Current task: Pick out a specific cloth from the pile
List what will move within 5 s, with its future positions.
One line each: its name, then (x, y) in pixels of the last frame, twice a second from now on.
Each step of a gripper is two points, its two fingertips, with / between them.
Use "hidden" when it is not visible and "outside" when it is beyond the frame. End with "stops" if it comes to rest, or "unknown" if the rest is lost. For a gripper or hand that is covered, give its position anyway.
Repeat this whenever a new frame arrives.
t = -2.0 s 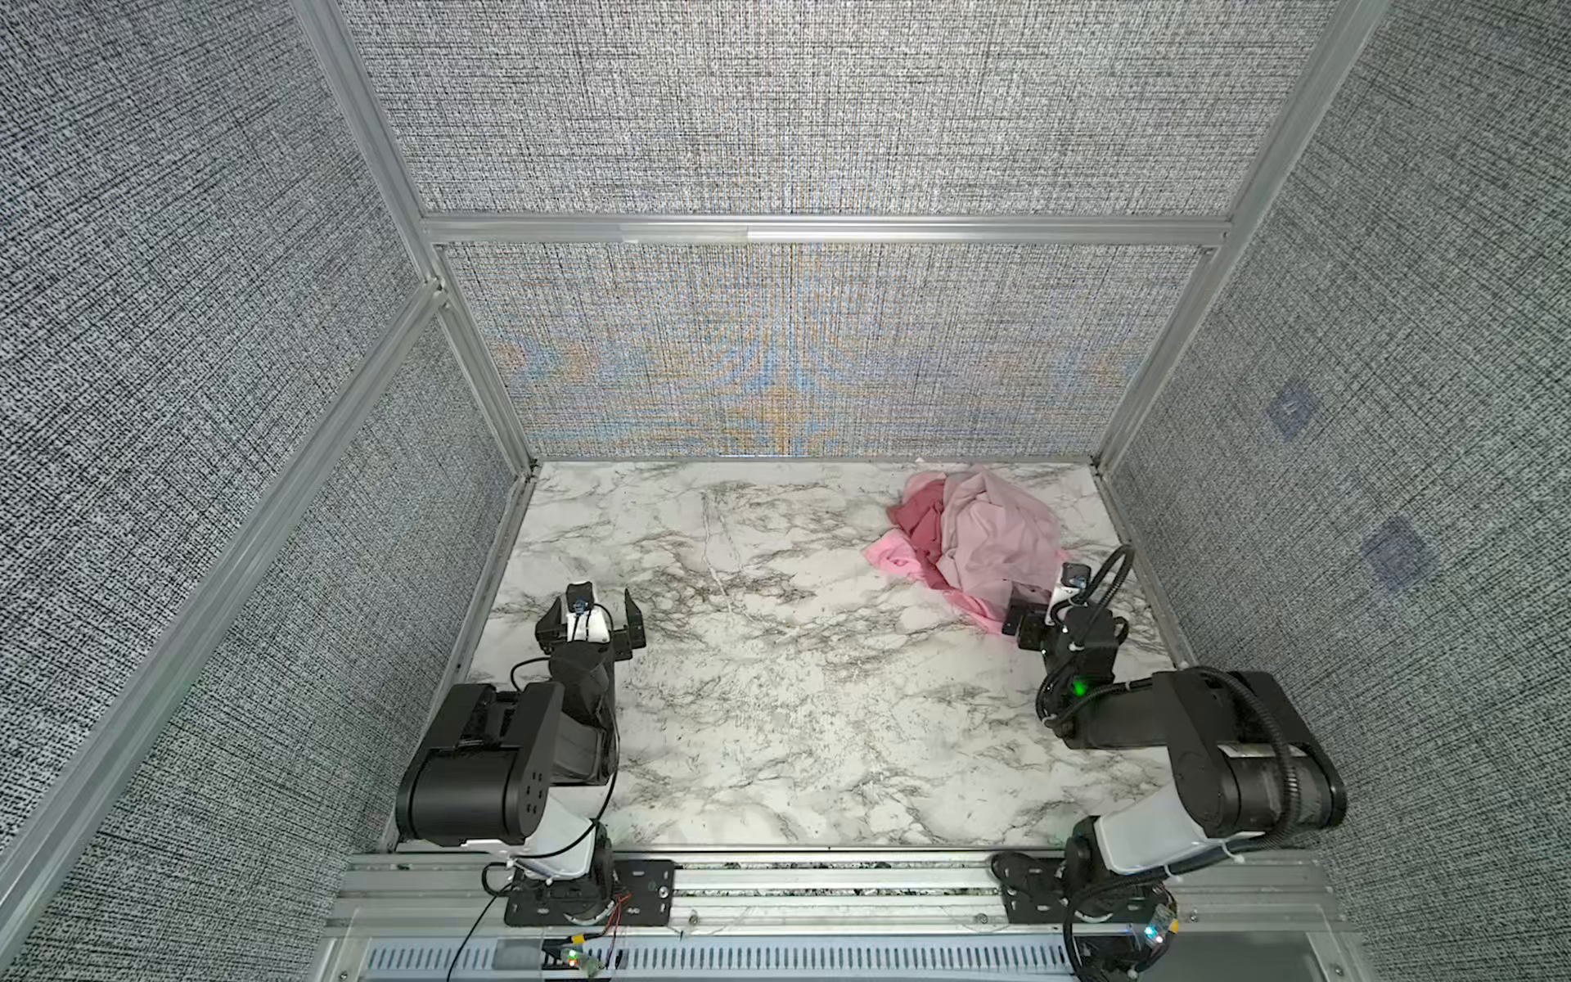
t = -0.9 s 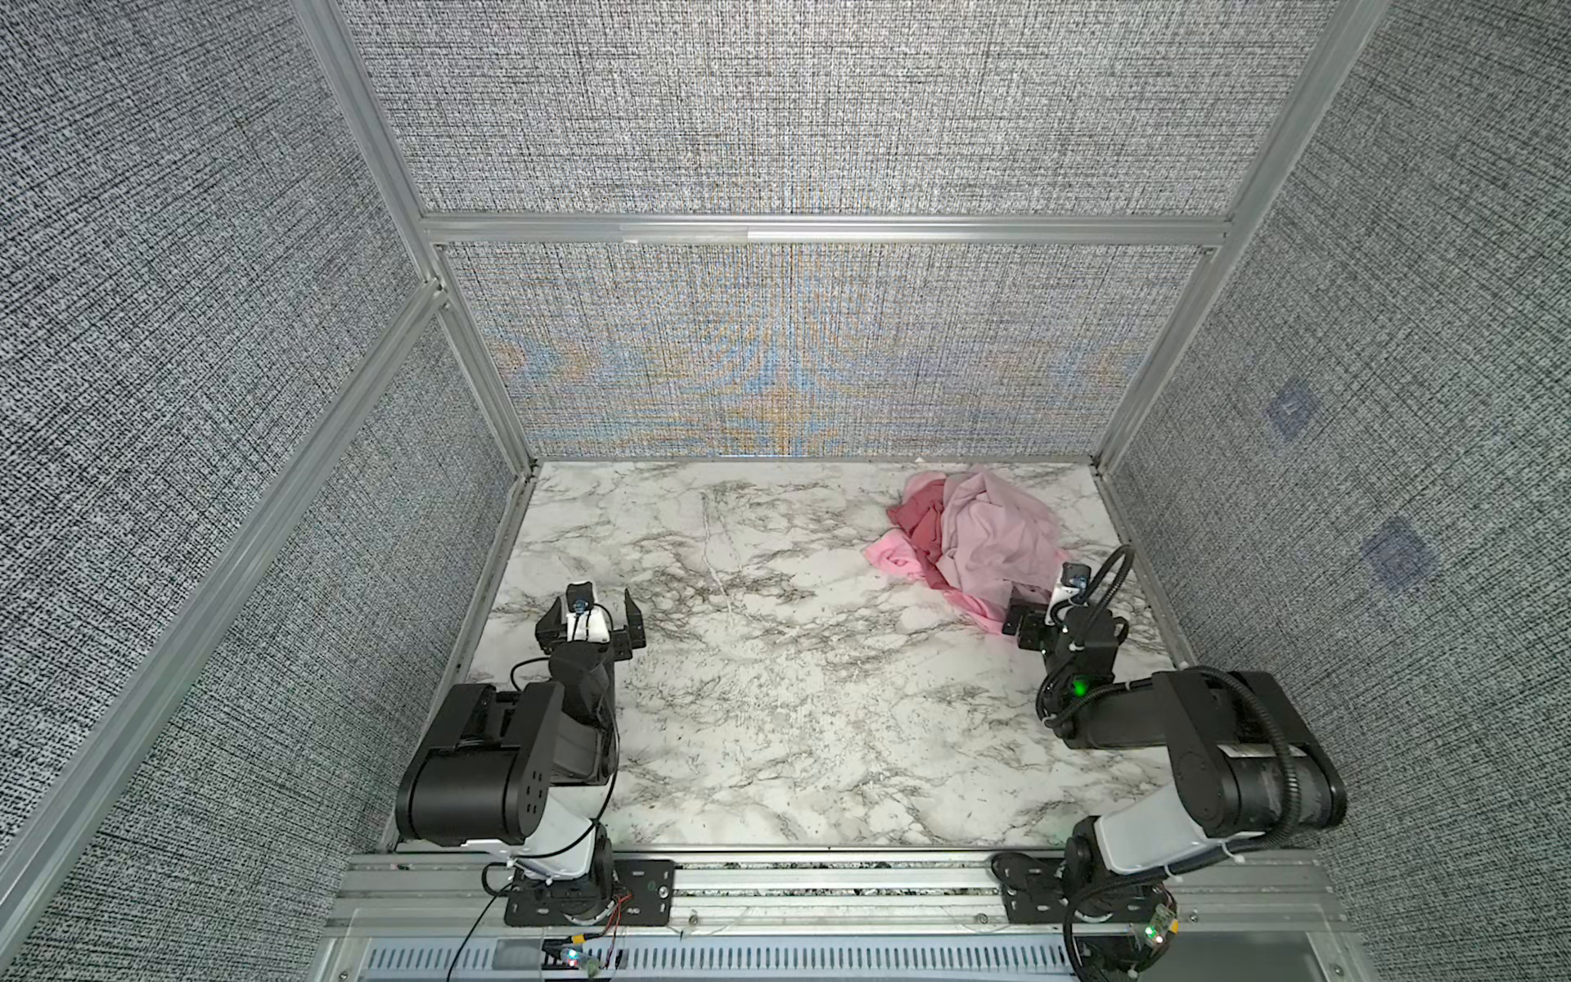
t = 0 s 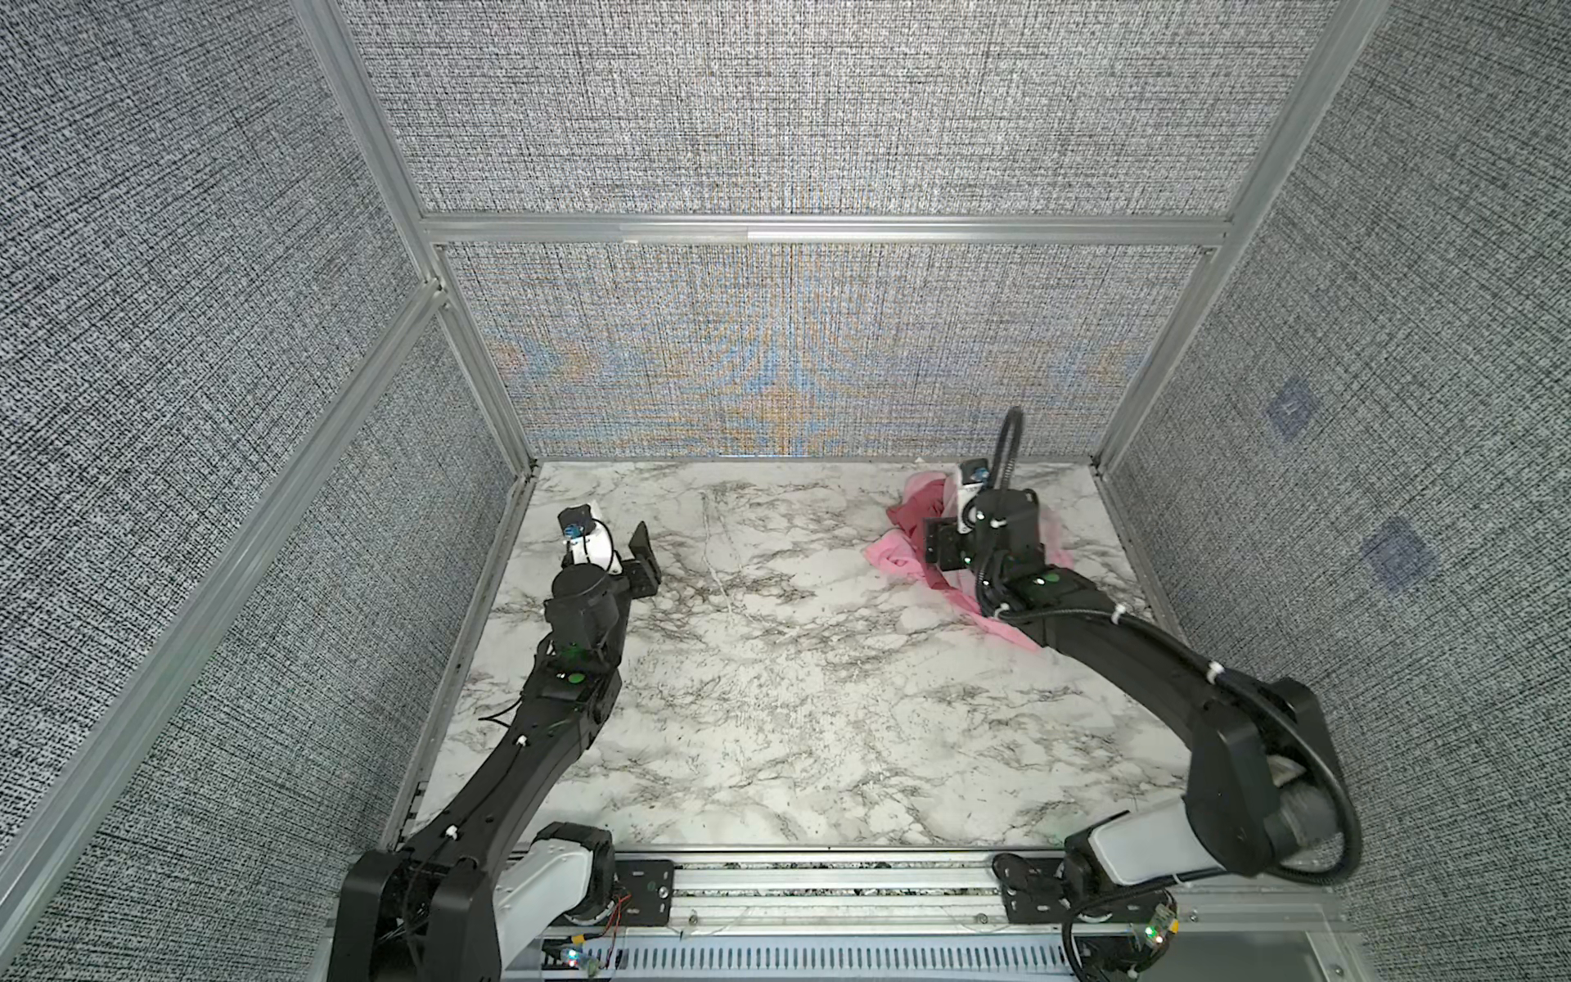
bright pink cloth: (965, 574) (965, 574) (965, 574) (968, 574) (950, 566) (930, 544) (921, 518) (905, 499) (847, 521) (761, 575) (744, 624)
dark red cloth: (928, 525) (928, 525) (928, 525) (930, 524) (935, 508) (963, 499) (1002, 511) (1036, 520) stops
left gripper: (579, 528)/(643, 520) (587, 557)/(646, 550) (592, 562)/(651, 555) (588, 560)/(647, 555) (584, 549)/(644, 543) (577, 534)/(640, 526) (569, 517)/(634, 510) (558, 502)/(625, 494) (528, 491)/(601, 481) (479, 516)/(562, 503) (489, 528)/(570, 516)
right gripper: (930, 525)/(977, 520) (869, 557)/(898, 547) (874, 565)/(881, 562) (879, 549)/(886, 546) (917, 501)/(923, 497) (947, 431)/(952, 425) (951, 359)/(955, 353) (940, 297)/(943, 289) (829, 295)/(832, 285) (682, 393)/(685, 386) (597, 538)/(599, 530)

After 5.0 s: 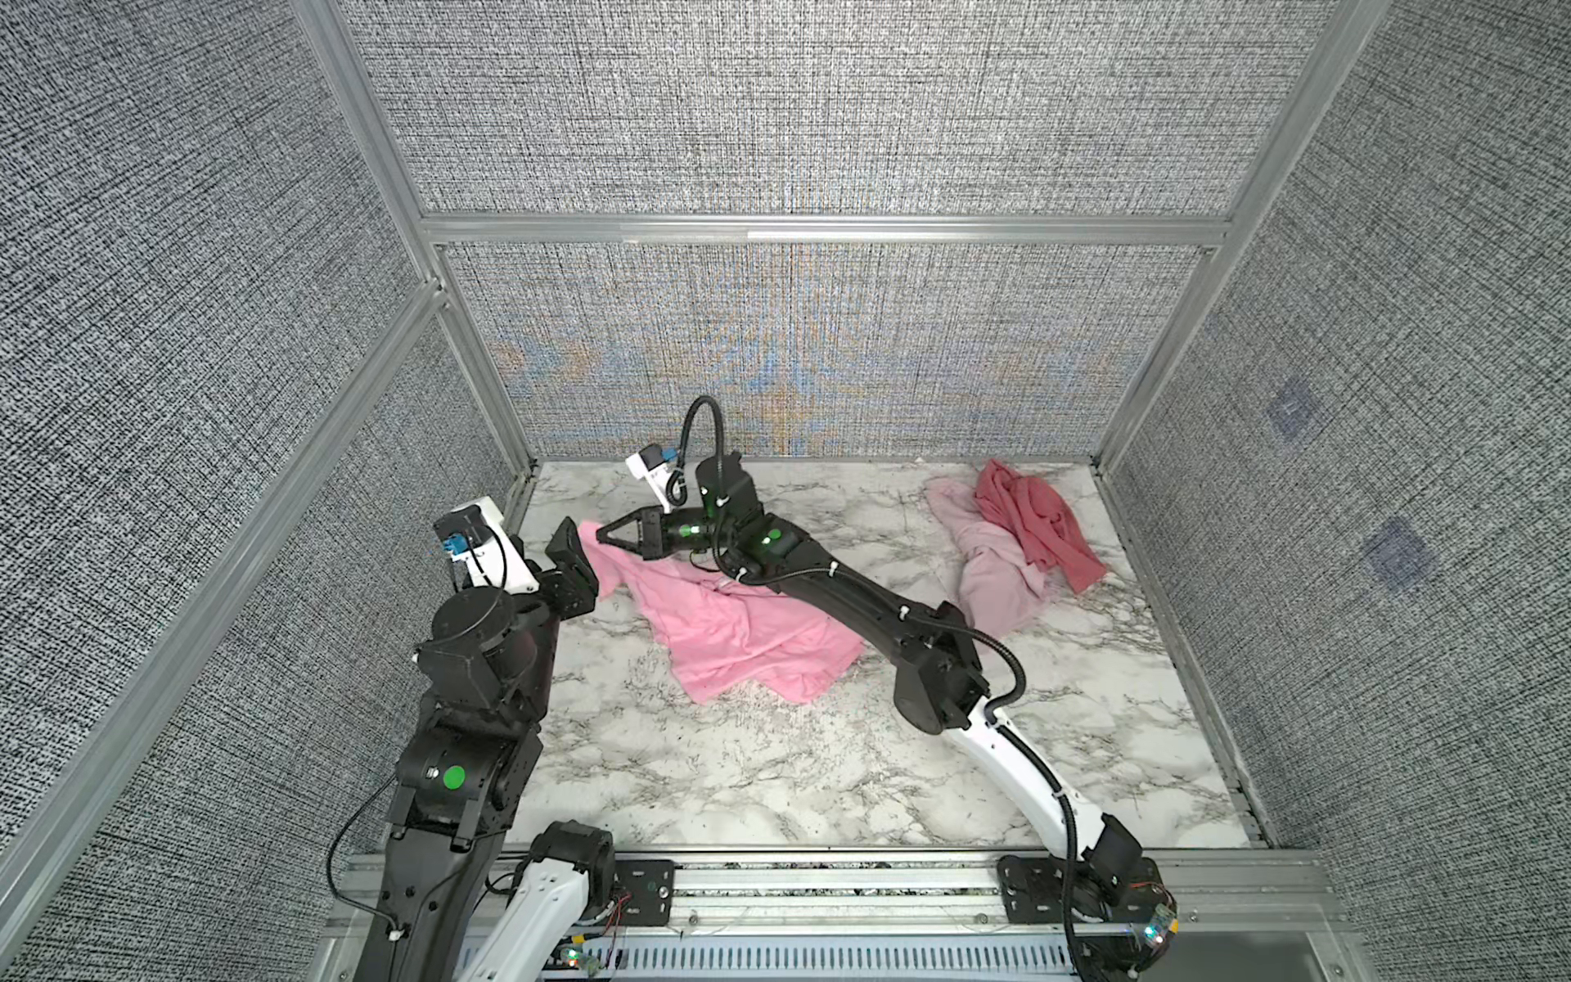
bright pink cloth: (744, 624) (727, 626) (719, 626) (707, 626) (705, 626) (704, 626) (704, 626) (705, 626) (709, 624) (687, 624) (655, 636)
left gripper: (488, 528)/(569, 516) (535, 525)/(606, 516) (690, 535)/(744, 530) (825, 574)/(867, 587) (844, 616)/(882, 628) (856, 626)/(883, 635) (864, 628)/(873, 631) (849, 612)/(856, 615) (795, 555)/(802, 557) (628, 555)/(636, 555) (555, 589)/(562, 589)
right gripper: (597, 538)/(599, 530) (619, 601)/(631, 579) (820, 560)/(832, 545) (962, 594)/(970, 579) (967, 609)/(974, 597) (967, 611)/(974, 599) (967, 609)/(974, 597) (967, 604)/(974, 592) (967, 592)/(974, 579) (950, 577)/(957, 565) (940, 572)/(947, 560)

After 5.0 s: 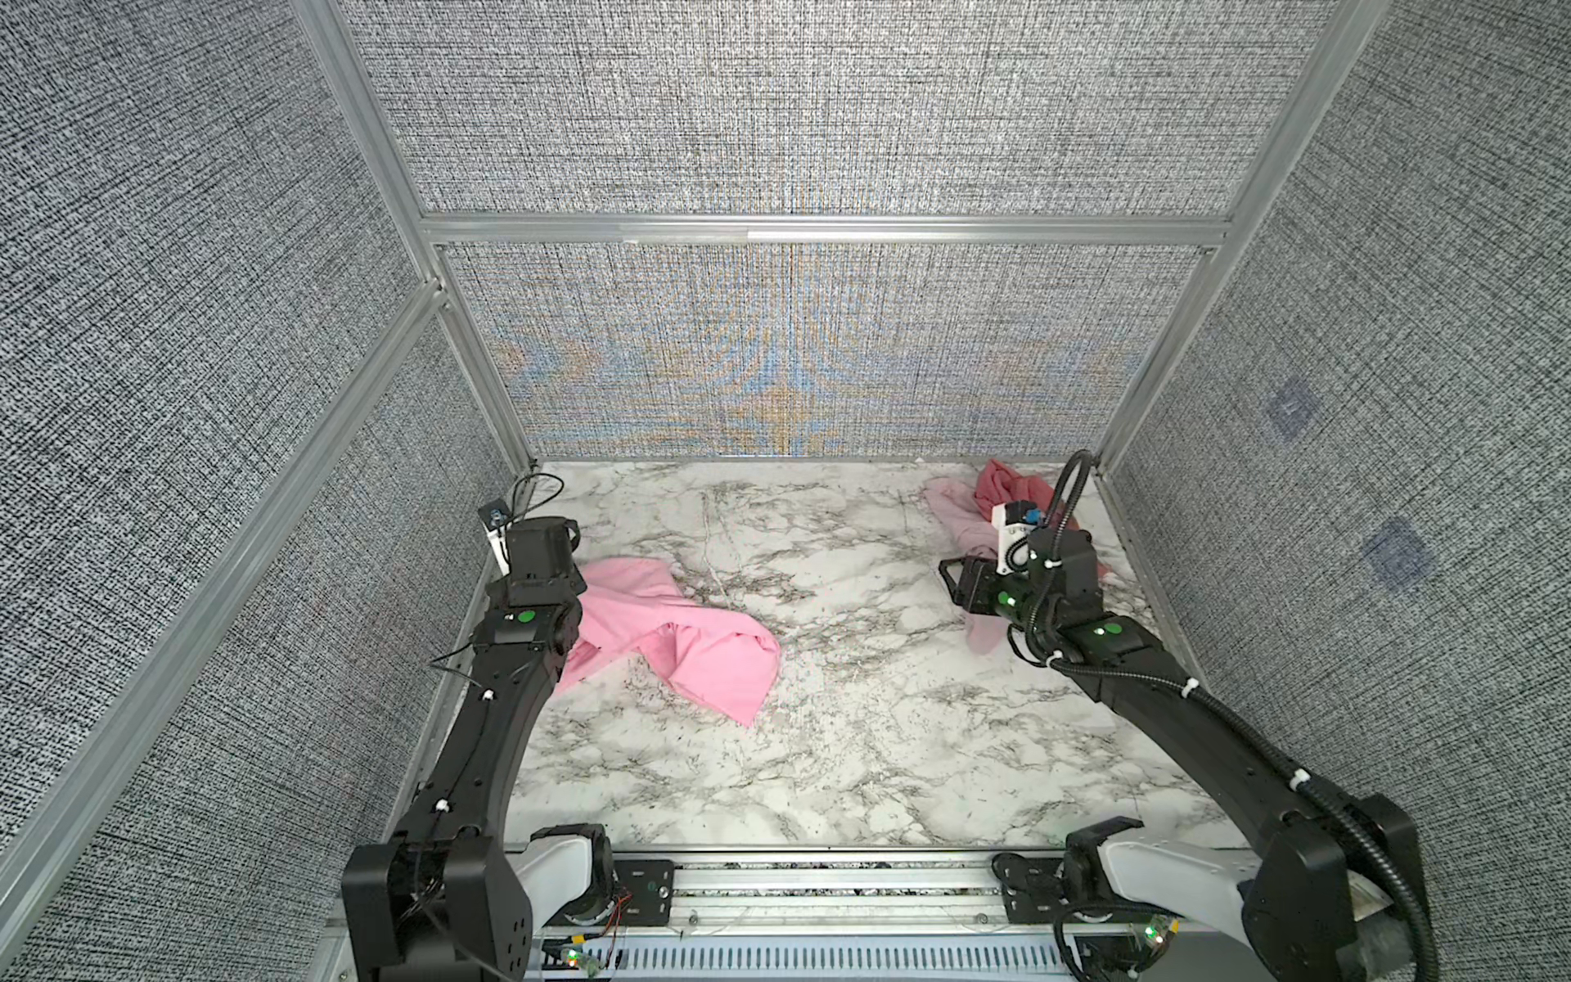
bright pink cloth: (655, 636) (649, 638) (644, 638) (643, 638) (643, 638) (645, 636) (679, 628) (719, 632) (692, 636) stops
left gripper: (555, 589)/(562, 589) (538, 606)/(581, 604) (631, 615)/(679, 616) (724, 661)/(763, 670) (747, 686)/(782, 694) (764, 686)/(777, 689) (808, 634)/(815, 636) (808, 574)/(815, 576) (680, 592)/(687, 592) (658, 646)/(668, 646) (633, 682)/(675, 682)

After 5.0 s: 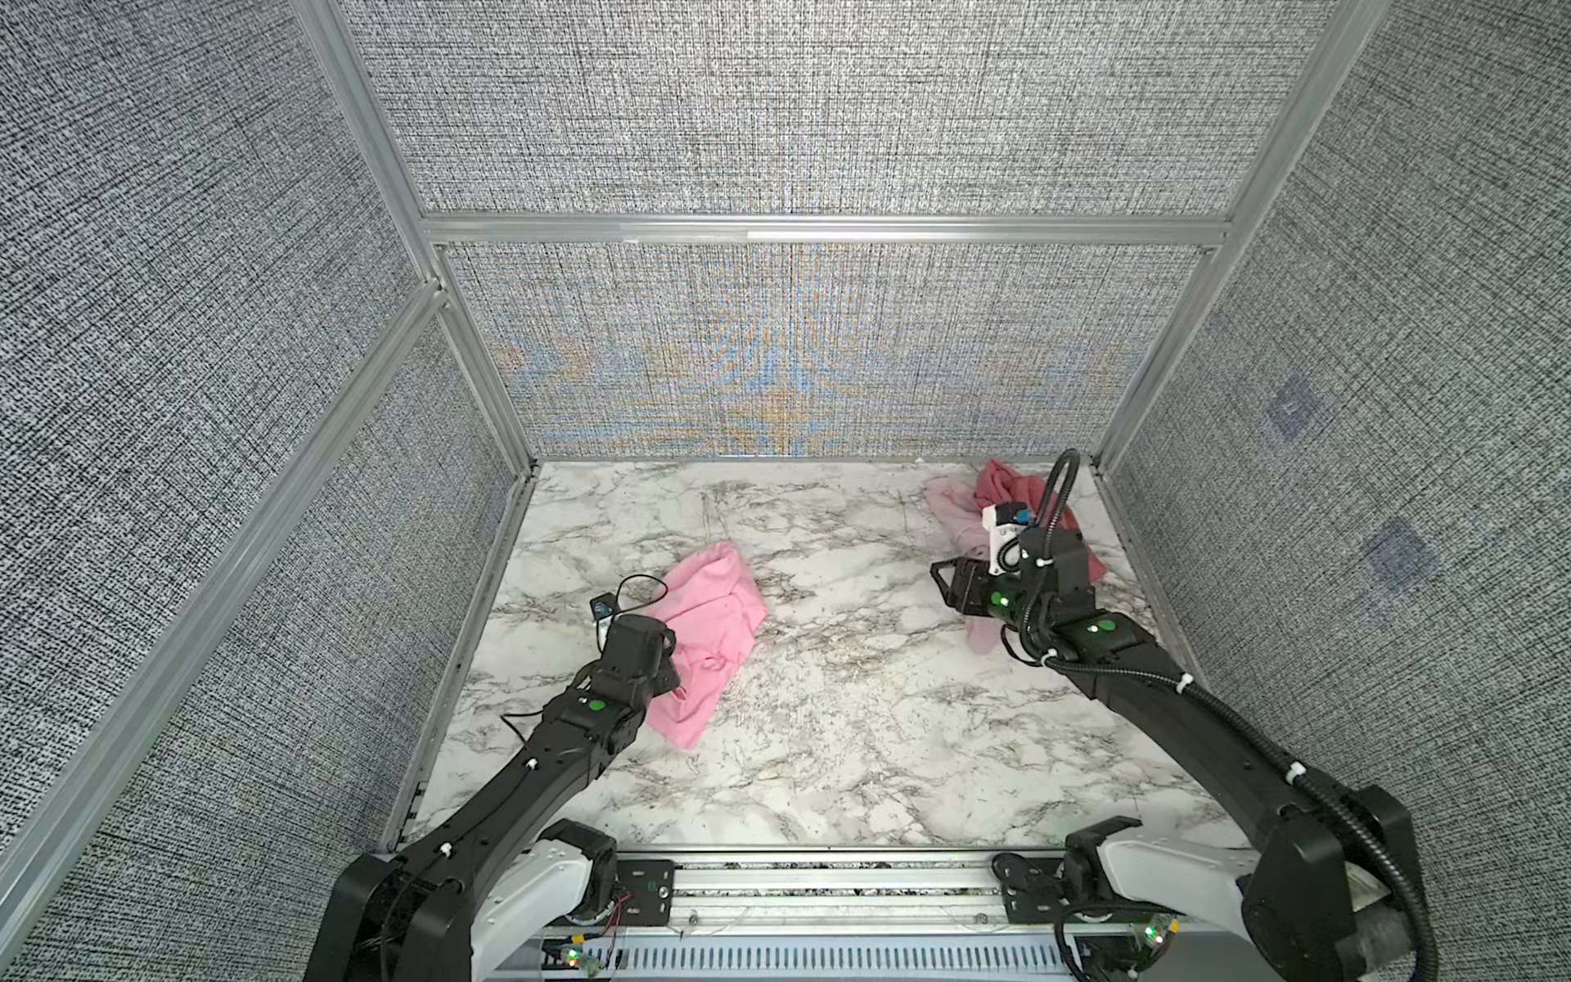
bright pink cloth: (692, 638) (691, 640) (689, 642) (688, 645) (661, 623) (628, 600) (614, 590) stops
left gripper: (633, 682)/(675, 682) (635, 663)/(680, 663) (661, 652)/(696, 653) (703, 647)/(719, 649) (681, 620)/(691, 621) (644, 591)/(654, 591) (634, 579)/(656, 579) (620, 583)/(667, 580) (581, 599)/(639, 592) (555, 617)/(621, 609) (556, 606)/(621, 599)
right gripper: (930, 572)/(938, 560) (930, 574)/(938, 561) (930, 579)/(938, 566) (930, 585)/(938, 573) (926, 579)/(933, 567) (924, 570)/(931, 558) (948, 567)/(957, 555) (1001, 576)/(1018, 565) (1029, 593)/(1062, 587) (1029, 600)/(1080, 600) (1021, 595)/(1077, 593)

